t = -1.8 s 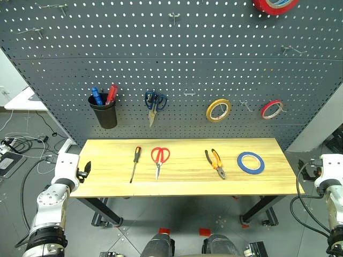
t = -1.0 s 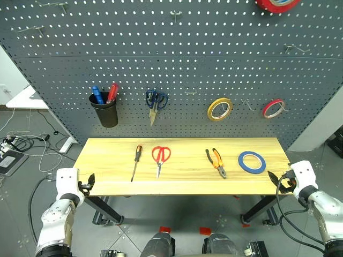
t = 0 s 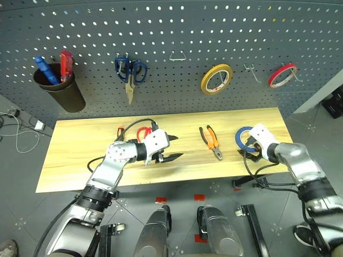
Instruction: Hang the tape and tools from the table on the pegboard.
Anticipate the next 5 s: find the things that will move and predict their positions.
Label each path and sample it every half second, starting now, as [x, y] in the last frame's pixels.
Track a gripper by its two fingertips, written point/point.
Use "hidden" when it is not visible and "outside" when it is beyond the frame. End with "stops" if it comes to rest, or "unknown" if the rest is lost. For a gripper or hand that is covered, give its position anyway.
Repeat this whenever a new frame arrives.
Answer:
blue tape roll: [248, 139] [255, 134] [261, 128] [264, 92] [261, 79] [254, 83] [252, 83] [250, 82] [252, 82] [257, 82] [259, 83]
orange and black pliers: [211, 142] [212, 141] [212, 141] [213, 140] [211, 140] [210, 139] [211, 138] [211, 137] [197, 114] [174, 75] [168, 15]
left gripper: [183, 154]/[178, 138] [188, 148]/[182, 132] [193, 143]/[185, 127] [197, 129]/[187, 113] [196, 122]/[186, 107] [176, 140]/[168, 125] [166, 148]/[159, 133] [159, 153]/[153, 137] [151, 148]/[142, 134] [141, 137]/[127, 127] [152, 121]/[137, 109]
right gripper: [238, 150]/[250, 138] [244, 145]/[253, 136] [250, 140]/[256, 134] [250, 108]/[254, 103] [245, 89]/[251, 85] [222, 119]/[240, 115] [213, 131]/[230, 128] [210, 137]/[220, 135] [195, 122]/[202, 121] [174, 94]/[180, 92] [168, 30]/[175, 27]

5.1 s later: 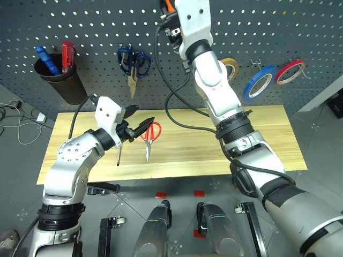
blue tape roll: [259, 83] [257, 83] [257, 83] [257, 84] [254, 84] [254, 84] [254, 84] [255, 85] [255, 84] [250, 83] [253, 78]
orange and black pliers: [168, 5] [180, 22] [180, 34] [183, 38] [183, 40] [181, 40] [181, 39] [185, 40] [183, 40] [178, 40] [178, 31]
red scissors: [150, 139] [149, 139] [148, 139] [149, 139] [150, 137] [153, 138] [145, 137] [130, 99] [130, 87] [127, 79] [125, 71]
left gripper: [154, 117]/[139, 105] [159, 117]/[144, 105] [159, 127]/[141, 116] [157, 144]/[136, 136] [159, 149]/[139, 145] [151, 145]/[147, 144] [141, 146]/[137, 144] [125, 114]/[120, 113] [128, 101]/[124, 100] [133, 135]/[113, 132] [130, 135]/[106, 133]
right gripper: [168, 18]/[175, 16] [176, 43]/[182, 41] [181, 66]/[199, 62] [174, 127]/[193, 114] [169, 164]/[183, 146] [172, 163]/[185, 144] [175, 146]/[191, 125] [174, 135]/[191, 114] [172, 128]/[190, 106] [167, 143]/[185, 124] [151, 145]/[170, 126]

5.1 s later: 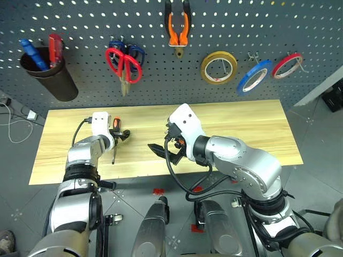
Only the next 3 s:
blue tape roll: [255, 77] [250, 74] [250, 80] [247, 85] [245, 86] [244, 89] [242, 89]
orange and black pliers: [178, 29] [168, 26] [172, 35] [177, 43] [175, 46] [174, 49] [173, 51]
red scissors: [124, 70] [115, 71] [121, 75] [128, 78] [127, 80] [127, 82] [128, 84]
black and orange screwdriver: [115, 139] [110, 141] [88, 142] [52, 85] [29, 36] [44, 66] [49, 79]
left gripper: [129, 132]/[105, 131] [114, 131]/[108, 131] [92, 134]/[86, 133] [55, 72]/[47, 72] [30, 13]/[12, 13] [41, 33]/[4, 33] [44, 41]/[0, 41]
right gripper: [147, 145]/[166, 125] [152, 149]/[168, 127] [152, 147]/[168, 125] [146, 135]/[164, 113] [141, 118]/[163, 97] [134, 112]/[158, 89] [130, 108]/[155, 84]

